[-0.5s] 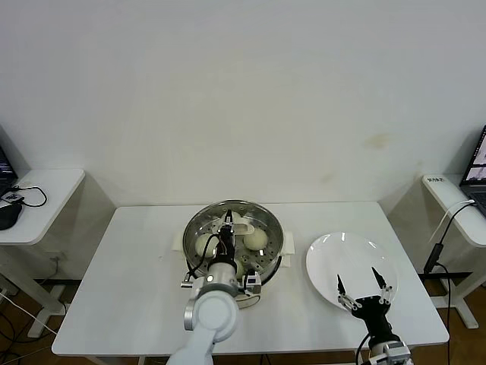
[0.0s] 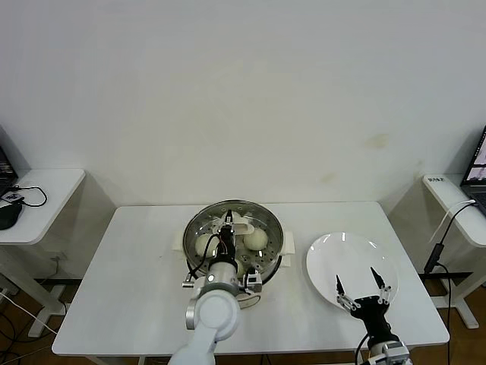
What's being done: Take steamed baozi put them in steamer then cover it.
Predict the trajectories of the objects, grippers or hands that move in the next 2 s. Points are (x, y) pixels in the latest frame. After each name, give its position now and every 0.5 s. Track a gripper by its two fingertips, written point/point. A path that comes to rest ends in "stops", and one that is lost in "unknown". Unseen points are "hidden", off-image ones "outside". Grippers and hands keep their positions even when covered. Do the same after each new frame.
robot's left gripper: (230, 210)/(231, 212) (232, 206)/(234, 220) (221, 208)/(229, 231) (158, 221)/(193, 238) (127, 272)/(165, 276)
robot's right gripper: (371, 269)/(338, 275) (370, 269)/(337, 275) (368, 271)/(335, 278) (364, 278)/(333, 287) (360, 288)/(328, 297)

